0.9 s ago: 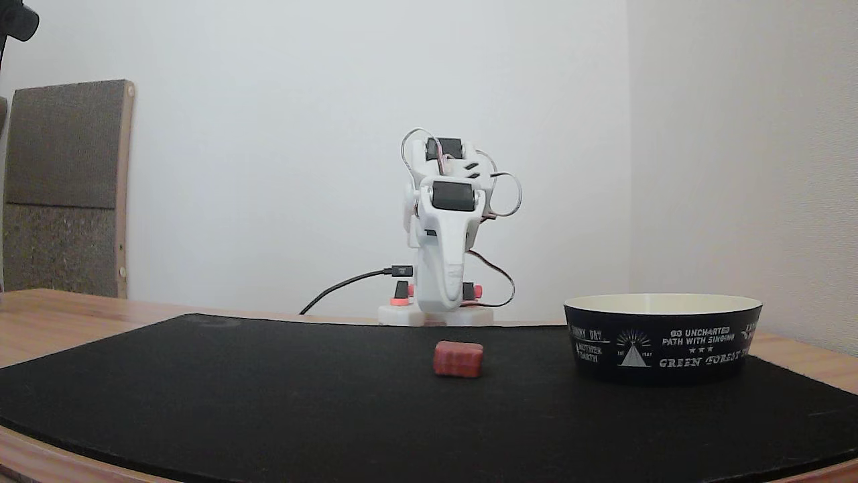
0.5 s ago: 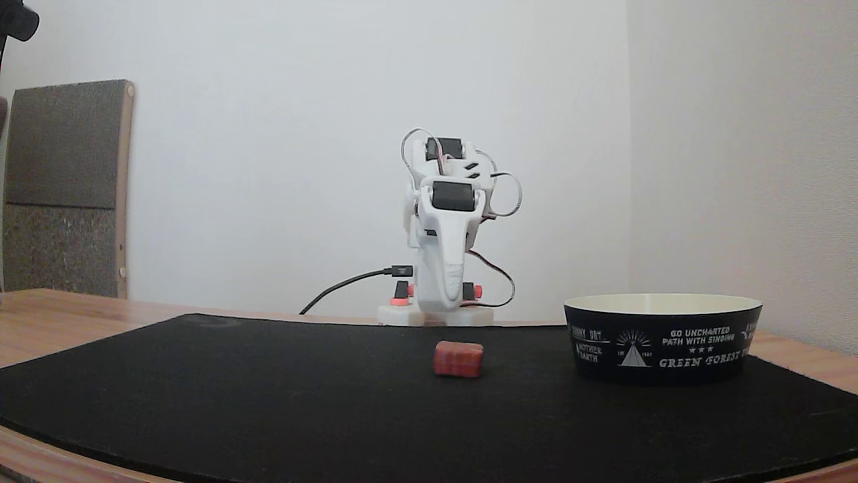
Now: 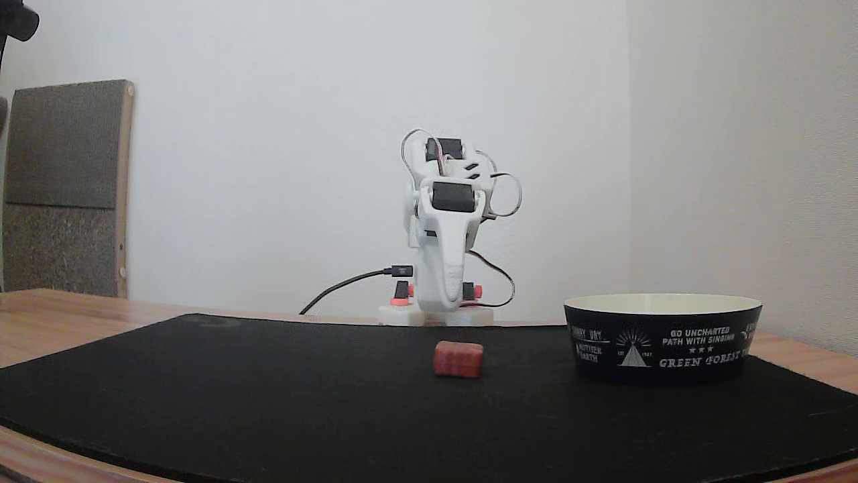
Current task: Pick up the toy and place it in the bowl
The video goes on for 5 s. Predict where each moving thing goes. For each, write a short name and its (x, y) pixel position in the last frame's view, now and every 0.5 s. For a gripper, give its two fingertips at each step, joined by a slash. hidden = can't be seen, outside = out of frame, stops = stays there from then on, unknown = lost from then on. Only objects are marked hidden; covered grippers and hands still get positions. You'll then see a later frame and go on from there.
red toy block: (459, 360) (459, 360) (459, 360) (459, 360) (460, 360) (461, 361) (492, 327) (568, 242) hidden hidden hidden
white robot gripper: (453, 299)/(449, 310) (456, 277)/(448, 310) (456, 252)/(447, 310) (453, 253)/(445, 318) (451, 302)/(446, 337) (450, 352)/(446, 357) (485, 341)/(476, 336) (574, 241)/(550, 255) (621, 183)/(576, 231) (598, 189)/(552, 250) (514, 247)/(498, 276)

